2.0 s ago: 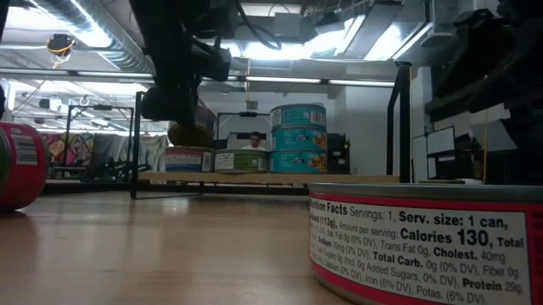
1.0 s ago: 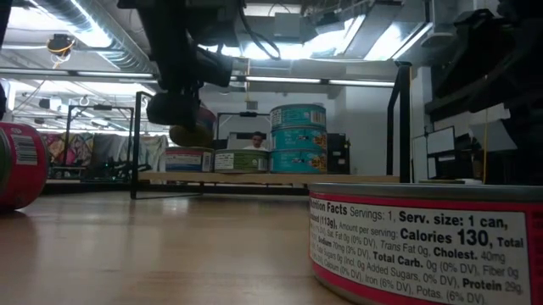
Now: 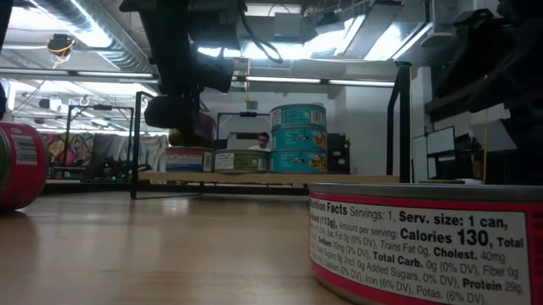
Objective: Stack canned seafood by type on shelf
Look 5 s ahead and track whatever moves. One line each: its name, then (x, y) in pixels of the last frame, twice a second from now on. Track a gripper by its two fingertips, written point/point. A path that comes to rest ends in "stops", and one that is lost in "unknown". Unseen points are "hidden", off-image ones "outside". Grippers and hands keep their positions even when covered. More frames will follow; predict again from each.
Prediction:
robot's left gripper: (196, 122)/(191, 139) (197, 123)/(187, 142) (199, 114)/(189, 133) (207, 93)/(194, 112) (217, 74)/(218, 84) (194, 72)/(188, 65) (22, 90)/outside outside outside outside outside
robot's right gripper: (470, 102)/(438, 91) (470, 102)/(438, 91) (470, 102)/(438, 91) (502, 113)/(456, 104) (492, 93)/(447, 93) (470, 80)/(432, 78) (449, 79)/(414, 80) (434, 87)/(405, 88) stops

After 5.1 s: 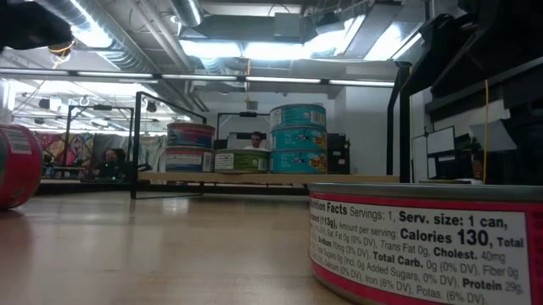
teal yellowfin tuna can: hidden (153, 136) (275, 90) (285, 78) (293, 74) (297, 83) (301, 90) (299, 92) stops
robot's left gripper: outside (161, 97)/(148, 96) (271, 58)/(270, 65) (298, 21)/(300, 32) (290, 52)/(290, 64) (297, 73)/(295, 87) (298, 77)/(294, 91) (294, 80)/(289, 100) (295, 77)/(290, 98) (299, 83)/(293, 102) (299, 82)/(293, 100)

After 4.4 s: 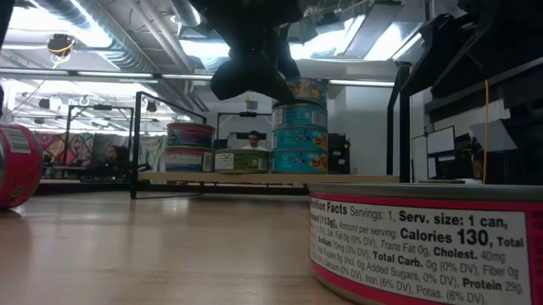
red albacore tuna can: (437, 252) (437, 252) (437, 252) (437, 252) (437, 252) (437, 252) (437, 252) (437, 252) (437, 252) (441, 250) (433, 237)
robot's left gripper: (299, 82)/(293, 101) (301, 80)/(295, 98) (294, 86)/(287, 103) (295, 55)/(286, 72) (303, 1)/outside (328, 64)/(272, 63) (346, 117)/(283, 140) (344, 149)/(285, 176) (345, 156)/(281, 194) (340, 186)/(273, 228) (350, 196)/(318, 218)

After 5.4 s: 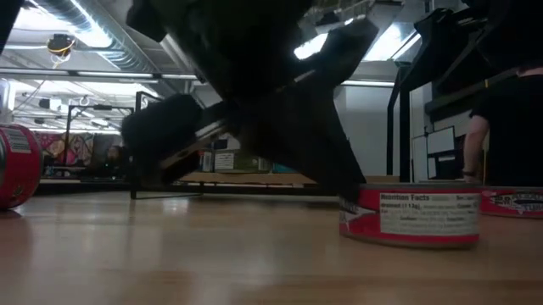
red albacore tuna can: (409, 215) (394, 209) (384, 198) (406, 161) (399, 152) (381, 152) (367, 152) (357, 156) (352, 159) stops
robot's left gripper: (354, 196)/(352, 197) (358, 192)/(358, 192) (360, 177)/(360, 177) (388, 138)/(388, 138) (385, 128)/(385, 128) (369, 134)/(369, 134) (360, 135)/(360, 135) (353, 142)/(353, 142) (347, 149)/(347, 149) (347, 148)/(346, 150) (351, 142)/(349, 152)
robot's right gripper: (441, 83)/(404, 84) (441, 83)/(404, 84) (437, 66)/(400, 71) (439, 37)/(401, 48) (445, 27)/(405, 39) (449, 26)/(407, 39) (449, 26)/(407, 39) (448, 26)/(407, 39) (448, 26)/(407, 39) (449, 26)/(407, 39) (494, 39)/(439, 59)

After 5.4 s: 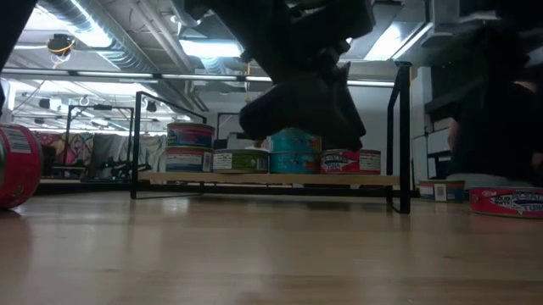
red albacore tuna can: (512, 202) (512, 202) (512, 202) (511, 202) (508, 203) (505, 204) (501, 202) (497, 198) (490, 203) (482, 204) (478, 200)
robot's left gripper: (361, 134)/(357, 146) (363, 133)/(360, 143) (362, 133)/(360, 143) (362, 133)/(360, 143) (362, 133)/(360, 143) (362, 134)/(360, 144) (402, 106)/(402, 113) (427, 78)/(430, 83) (449, 114)/(449, 123) (455, 141)/(452, 155) (441, 156)/(436, 169)
robot's right gripper: (541, 111)/(489, 107) outside/(508, 149) outside/(531, 174) outside/(532, 191) outside outside outside outside (536, 189)/(536, 189) (512, 175)/(512, 175) (504, 169)/(504, 169)

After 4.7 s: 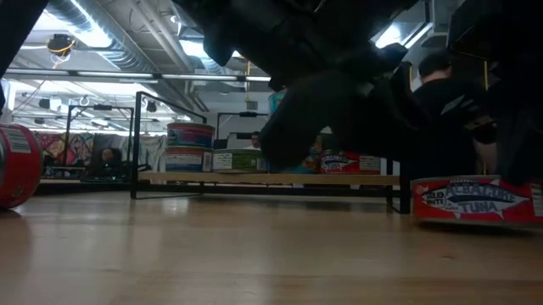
red albacore tuna can: (479, 201) (477, 199) (475, 198) (476, 198) (479, 201) (479, 202) (466, 200) (455, 194) (445, 186) (436, 178) (434, 164)
robot's left gripper: (451, 149)/(447, 162) (430, 168)/(424, 181) (431, 171)/(427, 178) (429, 171)/(425, 178) (432, 177)/(425, 189) (427, 194)/(427, 195) (426, 194)/(426, 194) (421, 187)/(421, 187) (427, 172)/(427, 172) (422, 151)/(422, 151) (424, 151)/(424, 151)
robot's right gripper: (510, 174)/(510, 174) (504, 168)/(504, 168) (504, 168)/(504, 168) (503, 167)/(503, 167) (503, 167)/(503, 167) (505, 167)/(505, 167) (522, 163)/(492, 169) (529, 125)/(494, 137) (527, 89)/(494, 105) (538, 117)/(506, 127) outside/(512, 128)

